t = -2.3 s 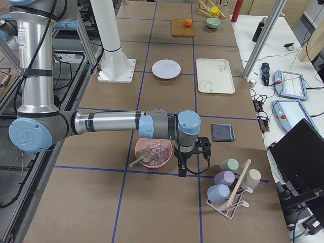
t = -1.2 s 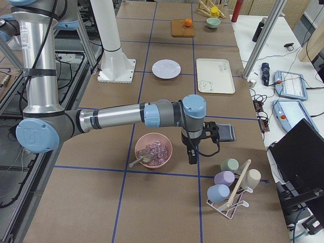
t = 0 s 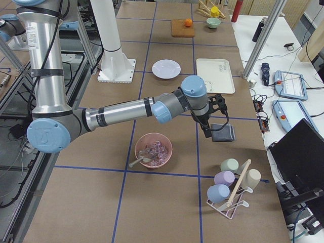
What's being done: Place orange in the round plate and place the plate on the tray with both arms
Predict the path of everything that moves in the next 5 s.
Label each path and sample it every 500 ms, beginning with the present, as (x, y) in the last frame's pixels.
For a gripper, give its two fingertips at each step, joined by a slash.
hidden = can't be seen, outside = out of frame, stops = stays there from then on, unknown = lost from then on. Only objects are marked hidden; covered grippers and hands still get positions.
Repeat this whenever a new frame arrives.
orange: (188, 23) (188, 23) (188, 23) (188, 23) (188, 23) (190, 21) (192, 18) (185, 36) (177, 52) (171, 64) (167, 68)
robot's left gripper: outside (194, 7)/(192, 11) (191, 18)/(189, 22) (189, 20)/(188, 25) (189, 23)/(187, 28) (190, 23)/(189, 27) (191, 19)/(191, 23) (185, 36)/(187, 41) (178, 55)/(179, 61) (169, 65)/(170, 70) (167, 66)/(167, 72)
robot's right gripper: (202, 121)/(208, 136) (196, 105)/(198, 118) (193, 102)/(193, 115) (192, 102)/(193, 115) (192, 102)/(193, 115) (192, 102)/(193, 115) (193, 100)/(193, 113) (194, 97)/(194, 110) stops

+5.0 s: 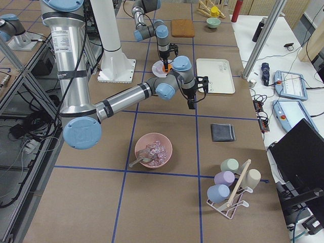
robot's left gripper: (167, 66)/(167, 72) (168, 62)/(169, 69) (182, 41)/(181, 47) (195, 17)/(192, 23) (196, 1)/(194, 8) outside outside outside stops
robot's right gripper: (194, 96)/(194, 109) (194, 93)/(193, 106) (192, 85)/(189, 98) (187, 74)/(182, 87) (176, 69)/(171, 81) (165, 74)/(160, 84) (161, 71)/(156, 79) (158, 72)/(153, 79) (157, 74)/(154, 78) (157, 73)/(155, 77) (160, 71)/(158, 75)

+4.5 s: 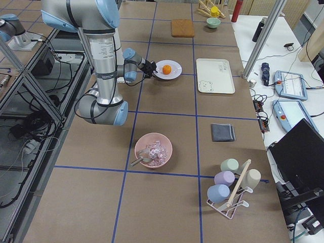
orange: (167, 69) (167, 69) (168, 69) (169, 67) (171, 65) (174, 62) (179, 56) (192, 56) (210, 62) (222, 68) (222, 71)
white round plate: (168, 69) (168, 69) (168, 69) (170, 68) (171, 66) (173, 63) (177, 56) (189, 56) (206, 61) (219, 67) (218, 71)
robot's right gripper: (157, 73)/(155, 77) (160, 71)/(158, 75) (161, 71)/(158, 77) (161, 71)/(158, 76) (163, 70)/(162, 72) (166, 64)/(166, 64) (169, 58)/(168, 59) (181, 56)/(181, 56) (200, 61)/(200, 61) (210, 66)/(210, 67) (210, 69)/(208, 70)

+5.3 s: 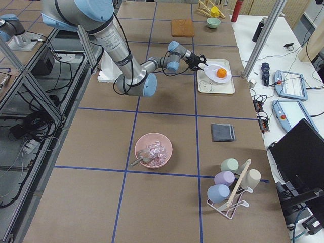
robot's right gripper: (207, 66)/(203, 71) (200, 66)/(196, 75) (203, 80)/(204, 87) (210, 95)/(216, 106) (206, 117)/(213, 130) (192, 135)/(197, 150) (187, 139)/(191, 154) (187, 139)/(192, 155) (187, 141)/(191, 157) (183, 144)/(187, 160) (182, 143)/(186, 159)

